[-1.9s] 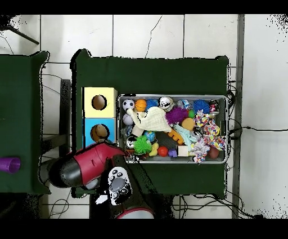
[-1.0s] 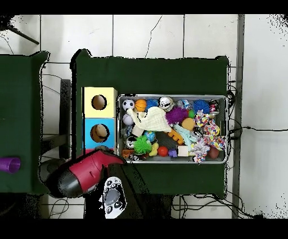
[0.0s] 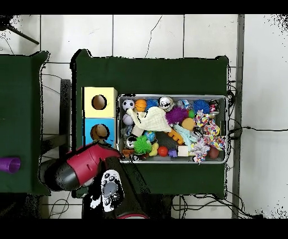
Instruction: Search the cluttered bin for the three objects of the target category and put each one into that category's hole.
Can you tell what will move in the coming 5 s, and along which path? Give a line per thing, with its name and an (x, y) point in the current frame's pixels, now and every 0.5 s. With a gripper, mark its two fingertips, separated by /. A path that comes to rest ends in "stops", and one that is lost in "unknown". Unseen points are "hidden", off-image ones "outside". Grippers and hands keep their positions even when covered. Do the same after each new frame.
orange black-striped toy: hidden hidden hidden hidden hidden (106, 144) (100, 153) (97, 162) stops
gripper: (95, 161)/(95, 161) (96, 160)/(96, 160) (98, 157)/(98, 157) (98, 157)/(98, 156) (101, 156)/(101, 155) (109, 149)/(109, 149) (104, 157)/(104, 157) (99, 168)/(99, 168) stops

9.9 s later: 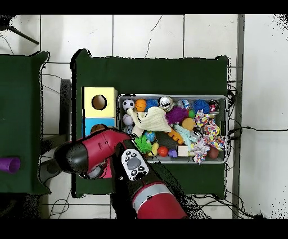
gripper: (100, 168)/(100, 168) (100, 168)/(100, 168) (100, 168)/(100, 168) (100, 167)/(100, 167) (101, 165)/(101, 165) (104, 160)/(104, 159) (104, 160)/(104, 159) (104, 159)/(104, 159) (101, 164)/(106, 158) stops

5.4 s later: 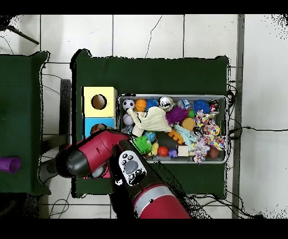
orange black-striped toy: hidden hidden hidden hidden hidden hidden hidden hidden hidden (102, 133) (101, 147)
gripper: (99, 163)/(104, 157) (99, 163)/(104, 157) (99, 163)/(104, 157) (100, 161)/(103, 157) (103, 157)/(103, 157) (103, 157)/(103, 157) (104, 149)/(104, 149) (104, 136)/(104, 136) (111, 135)/(111, 135) (111, 141)/(111, 141) (106, 154)/(106, 154)

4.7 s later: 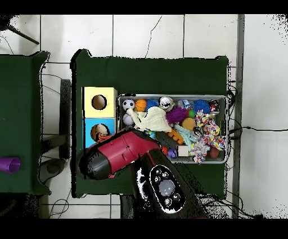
orange black-striped toy: (103, 138) (99, 153) (99, 157) (100, 158) (100, 158) (101, 156) (105, 154) (109, 152) (108, 153) (104, 162) (103, 168)
gripper: (109, 145)/(109, 145) (105, 158)/(105, 158) (105, 163)/(105, 163) (105, 164)/(105, 164) (105, 164)/(105, 164) (105, 161)/(105, 161) (109, 160)/(109, 159) (114, 157)/(114, 157) (113, 160)/(113, 160) (110, 169)/(110, 169) (108, 174)/(108, 174)

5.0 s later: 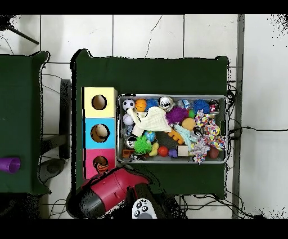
orange black-striped toy: (103, 168) (99, 173) (98, 174) (97, 175) (95, 176) hidden hidden hidden hidden hidden hidden
gripper: (108, 174)/(108, 174) (105, 178)/(105, 178) (103, 181)/(103, 181) (103, 182)/(103, 182) (101, 182)/(101, 182) (101, 182)/(101, 182) (101, 181)/(101, 181) (101, 181)/(101, 181) (101, 181)/(101, 181) (101, 181)/(101, 181) (100, 177)/(100, 177)

